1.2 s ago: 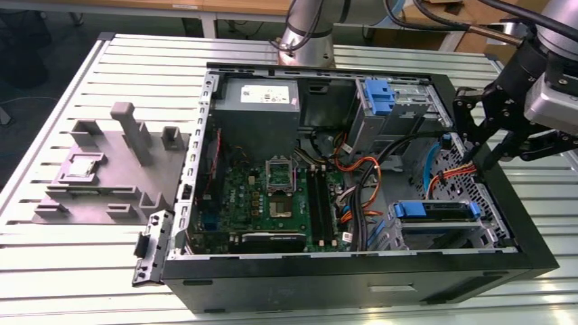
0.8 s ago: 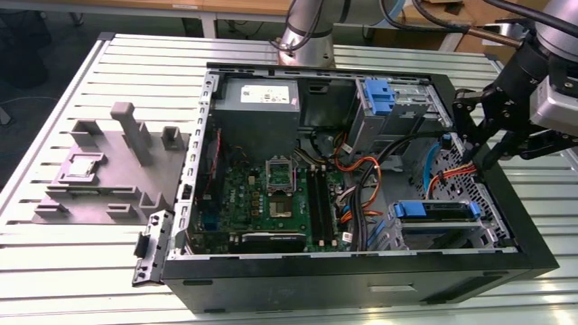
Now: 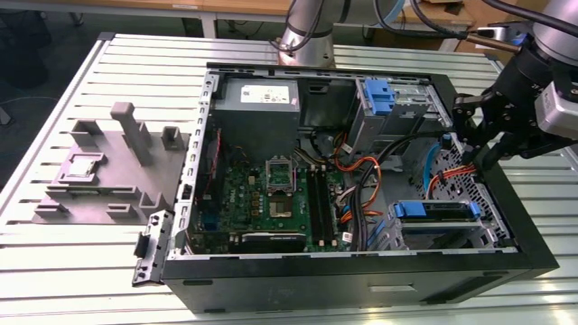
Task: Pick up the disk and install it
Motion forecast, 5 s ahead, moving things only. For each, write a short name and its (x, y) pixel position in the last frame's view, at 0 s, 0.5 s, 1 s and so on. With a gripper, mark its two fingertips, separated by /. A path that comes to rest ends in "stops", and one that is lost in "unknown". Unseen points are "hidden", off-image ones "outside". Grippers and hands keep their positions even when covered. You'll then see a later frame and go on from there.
gripper: (468, 160)/(486, 165) (469, 160)/(487, 165) (468, 160)/(486, 164) (470, 162)/(488, 165) (471, 164)/(489, 167) (473, 168)/(492, 170) (473, 167)/(491, 169) (474, 167)/(490, 169) (479, 168)/(485, 169) stops

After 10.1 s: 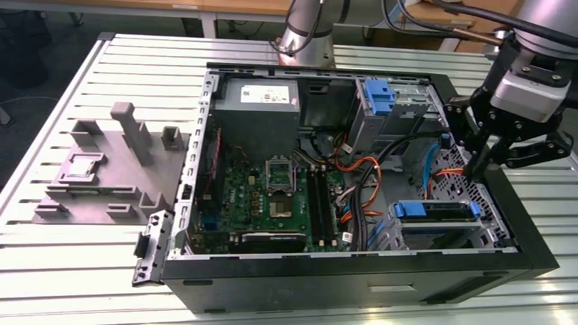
gripper: (471, 173)/(476, 175) (470, 173)/(475, 176) (470, 174)/(475, 177) (469, 175)/(474, 178) (468, 175)/(472, 179) (467, 176)/(471, 179) (465, 176)/(469, 180) (465, 176)/(469, 180) stops

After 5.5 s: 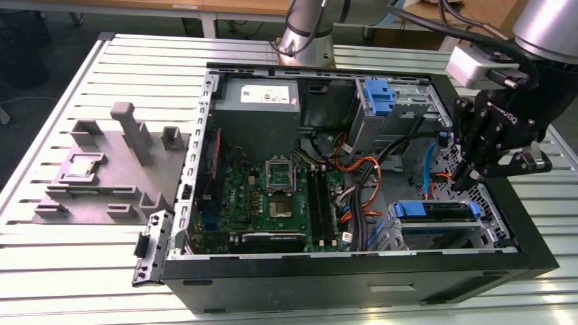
gripper: (462, 180)/(464, 184) (461, 180)/(464, 184) (462, 182)/(464, 186) (463, 184)/(466, 188) (459, 185)/(462, 189) (458, 186)/(461, 190) (458, 189)/(461, 193) (457, 187)/(459, 191) (456, 188)/(458, 192) (455, 189)/(457, 193) (456, 193)/(458, 197)

